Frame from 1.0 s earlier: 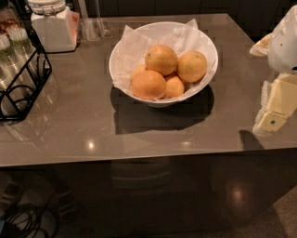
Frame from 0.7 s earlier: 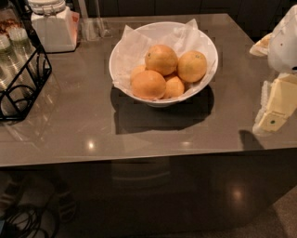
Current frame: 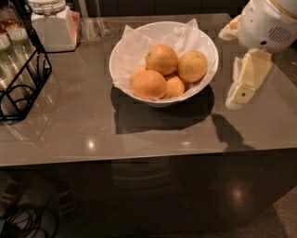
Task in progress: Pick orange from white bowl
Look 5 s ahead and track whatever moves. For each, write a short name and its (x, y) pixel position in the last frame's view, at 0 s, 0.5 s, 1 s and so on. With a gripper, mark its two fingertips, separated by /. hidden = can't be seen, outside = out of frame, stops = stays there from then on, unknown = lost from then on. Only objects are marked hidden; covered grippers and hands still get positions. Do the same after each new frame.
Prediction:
robot gripper: (232, 106)/(221, 35) (221, 96)/(212, 29) (215, 88)/(207, 23) (195, 71)/(190, 16) (190, 72)/(188, 20) (188, 71)/(188, 24) (184, 66)/(184, 34) (184, 66)/(182, 38) (186, 73)/(186, 31) (189, 76)/(190, 35) (192, 79)/(193, 42)

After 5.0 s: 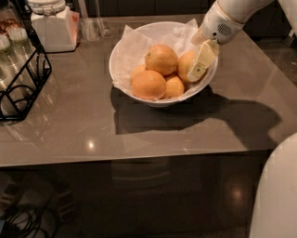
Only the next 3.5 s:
orange: (192, 66) (192, 66) (192, 66) (191, 64) (191, 61) (193, 47) (206, 47) (218, 52)
robot gripper: (192, 79)/(193, 42) (188, 83)/(189, 49) (185, 84)/(187, 53) (184, 81)/(186, 52) (184, 76)/(186, 46) (187, 64)/(185, 31) (200, 66)/(197, 33) (211, 70)/(208, 37)

